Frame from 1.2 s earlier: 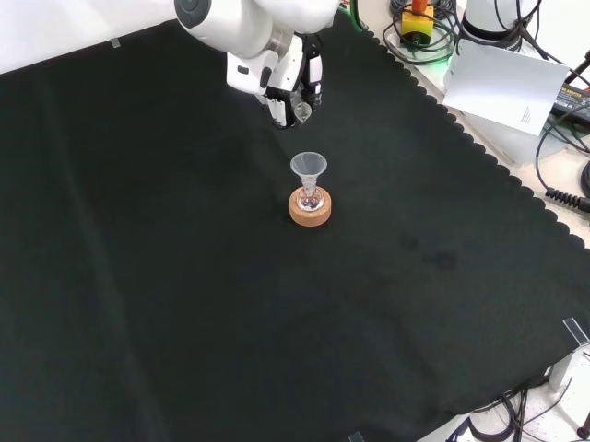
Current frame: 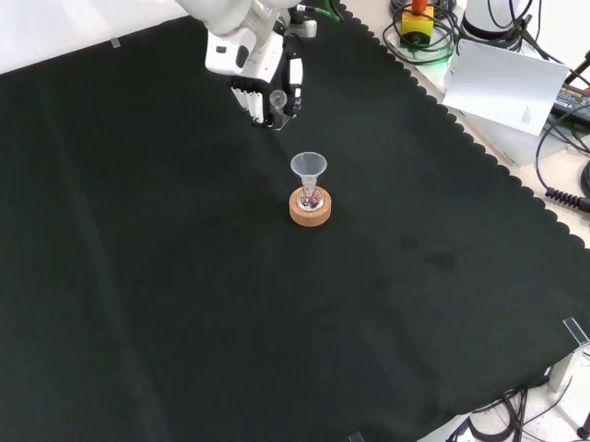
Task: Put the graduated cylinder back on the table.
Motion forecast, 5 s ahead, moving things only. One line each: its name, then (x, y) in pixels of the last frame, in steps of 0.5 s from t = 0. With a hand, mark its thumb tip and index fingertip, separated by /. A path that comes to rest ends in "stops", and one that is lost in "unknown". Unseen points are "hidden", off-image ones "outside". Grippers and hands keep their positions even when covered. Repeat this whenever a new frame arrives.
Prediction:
clear graduated cylinder: (279, 110) (261, 119) (254, 126) (250, 137) (245, 144) (243, 149) (242, 152) (241, 154) (240, 154) stops
white five-fingered robot hand: (290, 112)/(274, 118) (277, 122)/(257, 128) (268, 131)/(249, 134) (263, 143)/(244, 144) (257, 150)/(239, 151) (255, 156)/(237, 157) (254, 159)/(237, 160) (254, 160)/(236, 161) (253, 161)/(234, 161) (251, 161)/(231, 163) (249, 159)/(228, 164)

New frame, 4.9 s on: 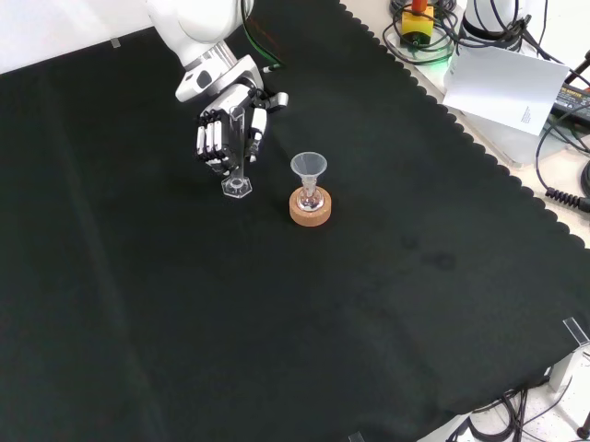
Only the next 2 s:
white five-fingered robot hand: (250, 159)/(229, 164) (247, 158)/(223, 163) (244, 154)/(212, 158) (243, 144)/(195, 146) (235, 120)/(181, 114)

